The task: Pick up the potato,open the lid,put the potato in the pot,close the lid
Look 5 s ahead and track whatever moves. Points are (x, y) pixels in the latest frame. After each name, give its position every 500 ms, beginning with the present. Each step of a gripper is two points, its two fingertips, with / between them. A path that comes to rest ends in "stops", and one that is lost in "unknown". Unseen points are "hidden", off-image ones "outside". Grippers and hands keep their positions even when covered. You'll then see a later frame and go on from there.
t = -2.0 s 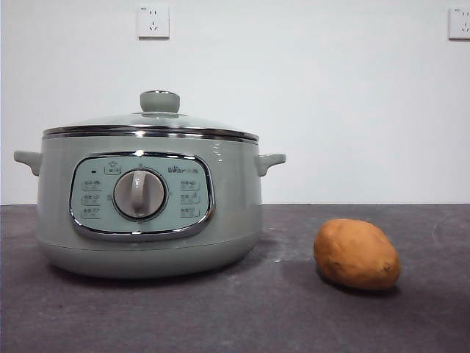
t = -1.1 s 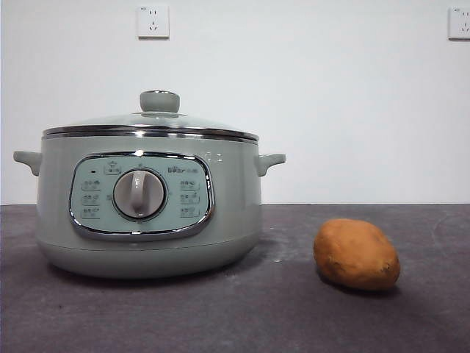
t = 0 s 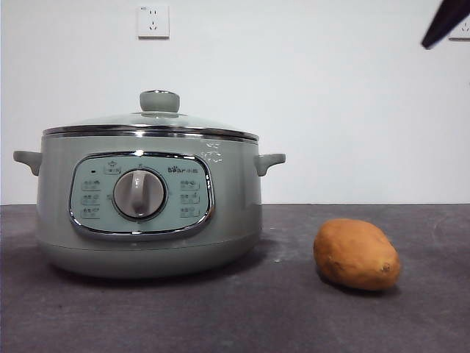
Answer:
orange-brown potato: (357, 254) (357, 254) (358, 254) (385, 224) (429, 131) (434, 132) (430, 129) (383, 87) (290, 69) (193, 120) hidden
left gripper: outside outside outside outside (60, 41)/(100, 15) (137, 90)/(184, 75) (142, 111)/(187, 106) (143, 111)/(181, 108) outside outside outside
right gripper: (425, 47)/(469, 74) (323, 145)/(410, 163) (304, 253)/(391, 251) (339, 228)/(405, 221) (377, 134)/(447, 131) (383, 136)/(453, 132) (380, 133)/(450, 130) (338, 84)/(411, 89) (253, 60)/(320, 72) (161, 114)/(214, 119) (135, 182)/(182, 186)

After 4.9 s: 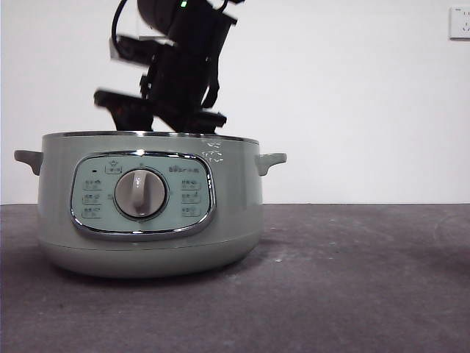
glass pot lid with knob: hidden hidden hidden (104, 15) (135, 75) (152, 115) (153, 121) stops
left gripper: outside outside outside outside (143, 71)/(179, 76) (146, 99)/(183, 100) (145, 109)/(183, 108) (143, 87)/(187, 80) (142, 51)/(192, 36) outside (34, 12)/(77, 0)
right gripper: (136, 178)/(181, 181) (134, 191)/(186, 195) (174, 101)/(222, 109) outside outside outside outside outside outside outside (403, 8)/(469, 29)

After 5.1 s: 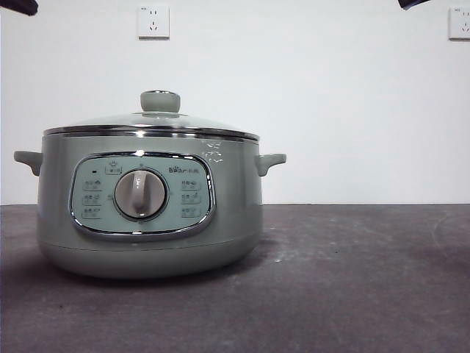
left gripper: (34, 12)/(77, 0) (41, 31)/(82, 0) outside outside outside outside outside outside outside outside outside

